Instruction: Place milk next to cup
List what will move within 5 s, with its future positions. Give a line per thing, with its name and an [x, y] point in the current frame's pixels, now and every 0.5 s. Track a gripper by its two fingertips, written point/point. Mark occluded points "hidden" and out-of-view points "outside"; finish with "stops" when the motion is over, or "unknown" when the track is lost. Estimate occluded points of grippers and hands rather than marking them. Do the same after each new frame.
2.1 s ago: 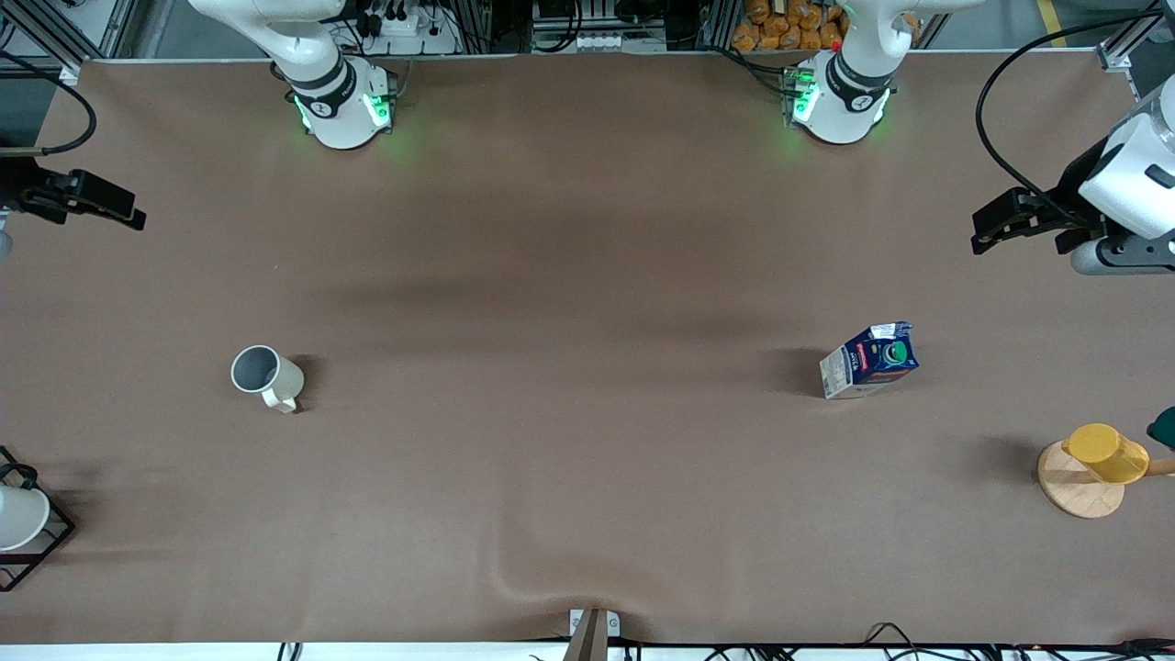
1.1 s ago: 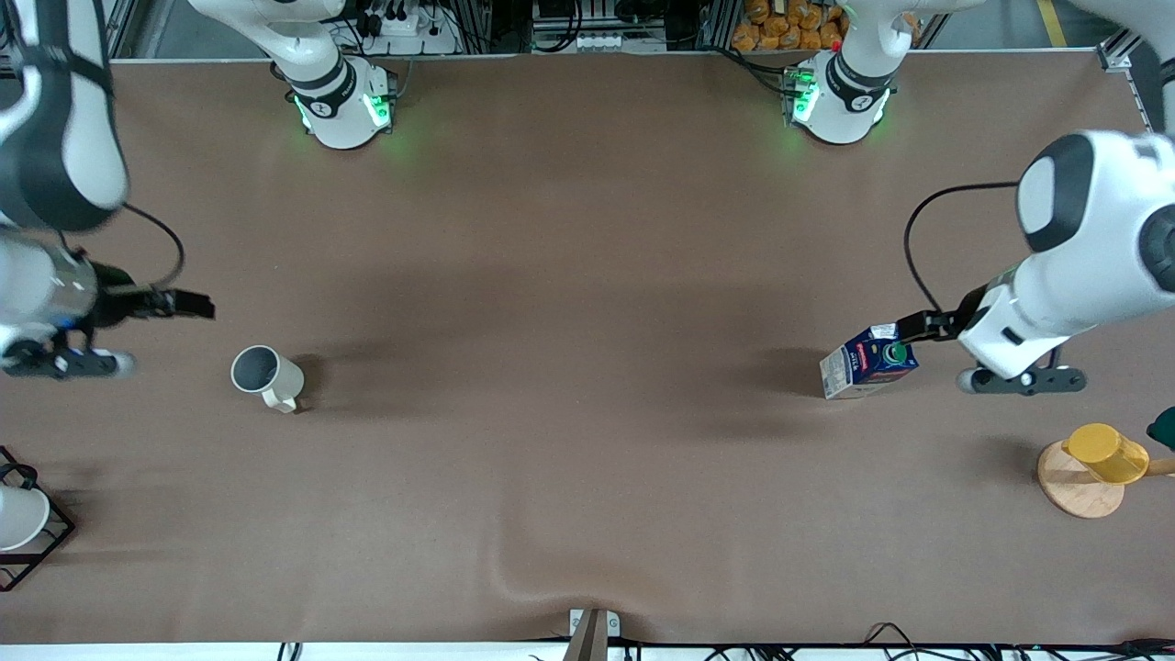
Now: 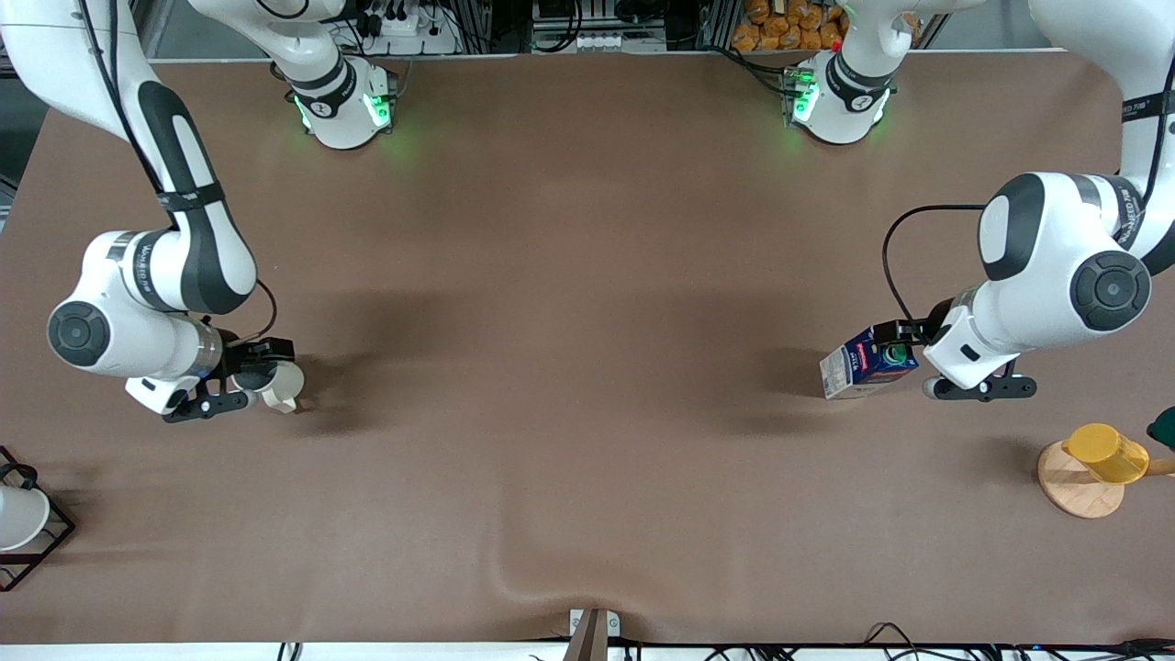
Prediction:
grey mug: [266, 376] [266, 376] [266, 376] [294, 384] [356, 387] [437, 375] [514, 366] [548, 360] stops
blue and white milk carton: [868, 360] [868, 360] [868, 360] [868, 360] [868, 360] [868, 359] [868, 358] [864, 358] [843, 355] [823, 353] [797, 348]
robot's left gripper: [881, 341]/[938, 338] [874, 348]/[930, 346] [871, 349]/[927, 347] [870, 349]/[926, 347] [870, 349]/[923, 347] [871, 349]/[915, 348] [872, 349]/[908, 348] [872, 349]/[902, 349] [872, 349]/[896, 349] [855, 349]/[880, 350] [803, 333]/[829, 335]
robot's right gripper: [240, 367]/[289, 355] [261, 372]/[307, 357] [283, 372]/[294, 368] [308, 386]/[310, 386] [375, 384]/[378, 384] [469, 372]/[471, 373] [538, 374]/[540, 376] [570, 368]/[571, 370] [562, 357]/[585, 381] [510, 351]/[555, 381] [370, 369]/[425, 381]

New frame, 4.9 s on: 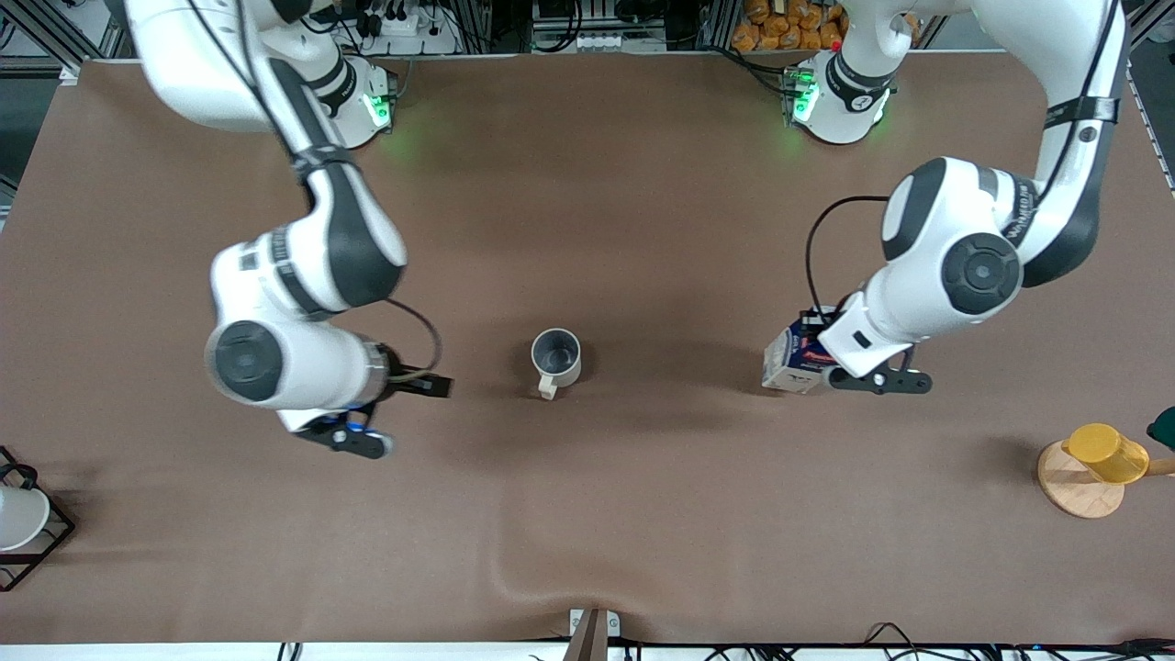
blue and white milk carton: [806, 351] [749, 330] [674, 295] [604, 266] [584, 275] [569, 286] [569, 295] [569, 301] [560, 299] stops
robot's left gripper: [812, 336]/[838, 338] [757, 316]/[782, 317] [667, 269]/[693, 268] [593, 241]/[618, 238] [547, 236]/[571, 232] [550, 257]/[574, 254] [555, 272]/[578, 269] [556, 279]/[581, 276] [534, 280]/[586, 274] [617, 283]/[682, 272] [861, 319]/[930, 303]
robot's right gripper: [388, 369]/[443, 383] [263, 356]/[319, 352] [173, 329]/[237, 316] [100, 275]/[172, 262] [94, 248]/[165, 244] [84, 249]/[156, 247] [77, 260]/[149, 258] [71, 266]/[144, 265] stops

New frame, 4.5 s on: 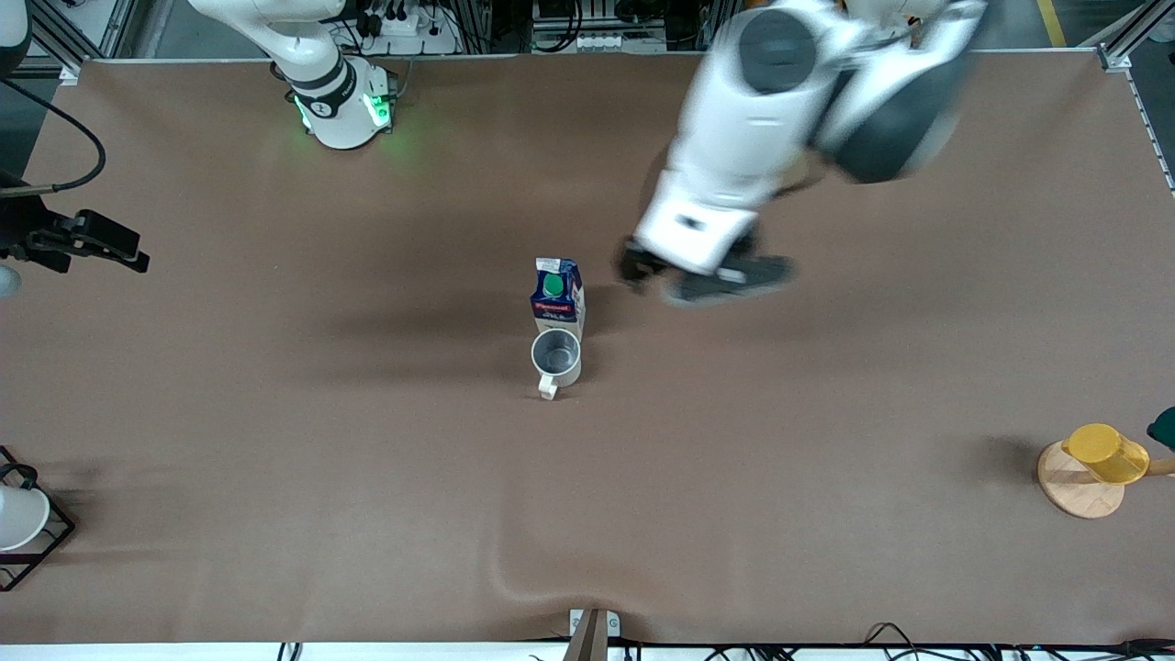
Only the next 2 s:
robot's left gripper: [638, 290]/[703, 277] [873, 316]/[943, 300] [965, 257]/[1036, 246] [999, 225]/[1073, 217] [980, 205]/[1057, 200]

